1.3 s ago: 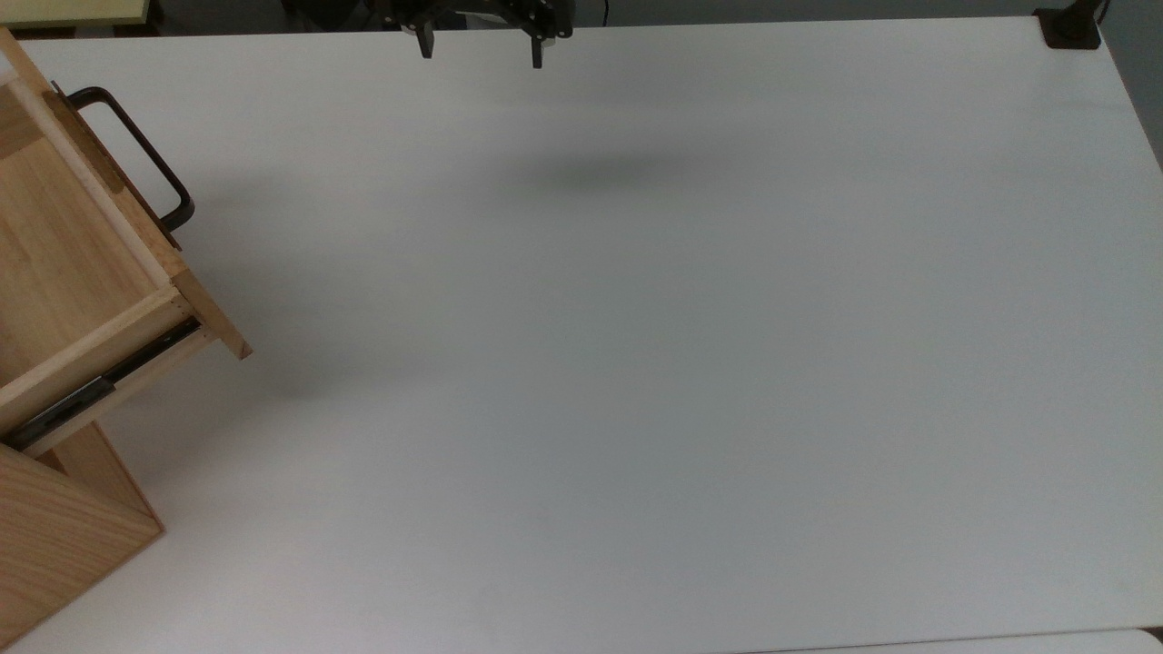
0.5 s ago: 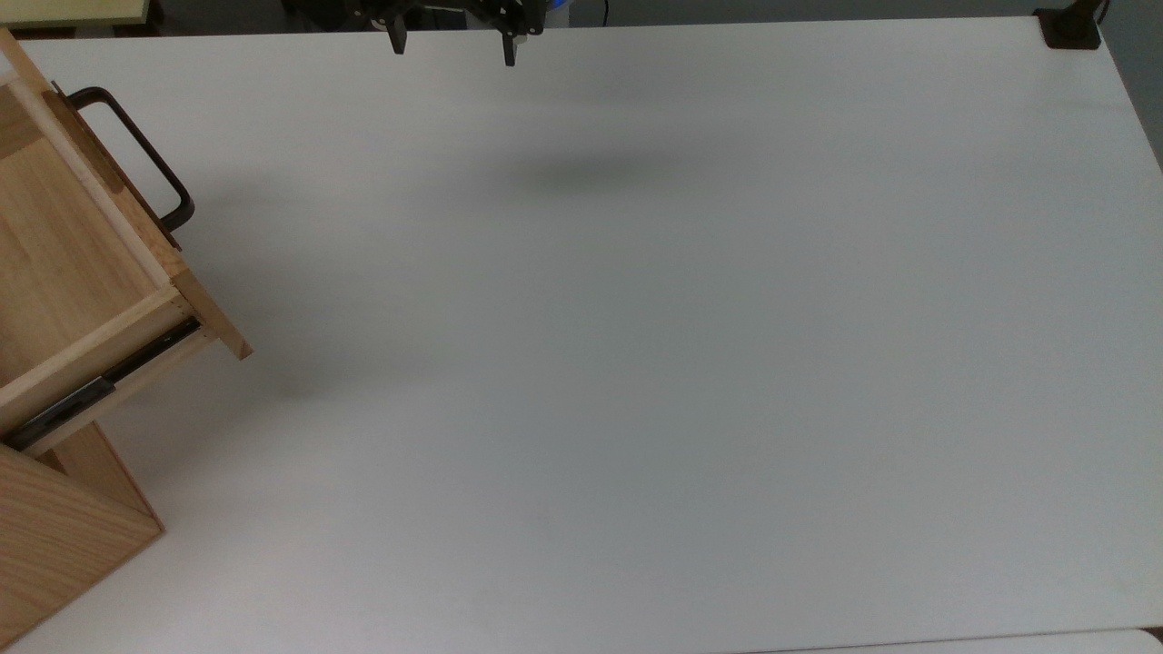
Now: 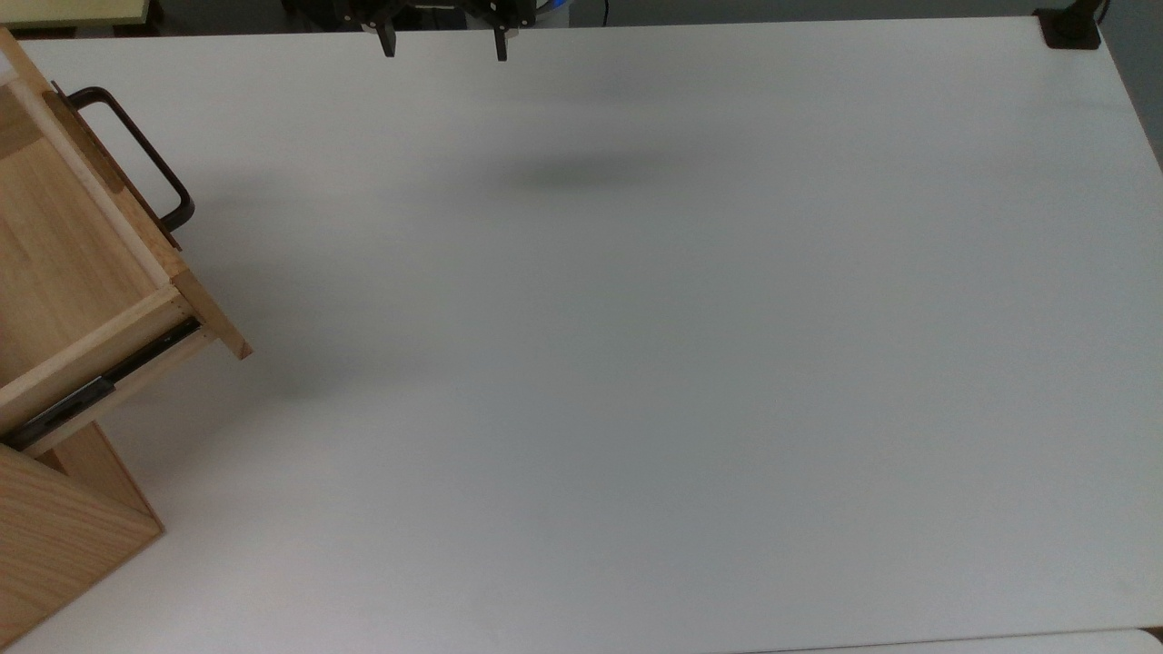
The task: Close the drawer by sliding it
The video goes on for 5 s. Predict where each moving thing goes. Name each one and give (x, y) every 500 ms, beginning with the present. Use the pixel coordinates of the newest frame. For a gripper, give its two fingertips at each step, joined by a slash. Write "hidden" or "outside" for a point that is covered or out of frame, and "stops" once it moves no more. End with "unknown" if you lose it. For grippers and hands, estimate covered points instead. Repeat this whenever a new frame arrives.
wooden drawer with black handle: (76, 269) (76, 269) (76, 269) (76, 269) (76, 269) (76, 269) (56, 308) (33, 360) (23, 400) (20, 411) (20, 411)
gripper: (399, 48)/(503, 54) (374, 48)/(477, 53) (377, 46)/(477, 56) (421, 61)/(456, 72) (335, 103)/(342, 110) (248, 186)/(251, 190) (139, 197)/(141, 201) (30, 240)/(31, 244) outside (4, 264)/(9, 270) (249, 136)/(286, 149)

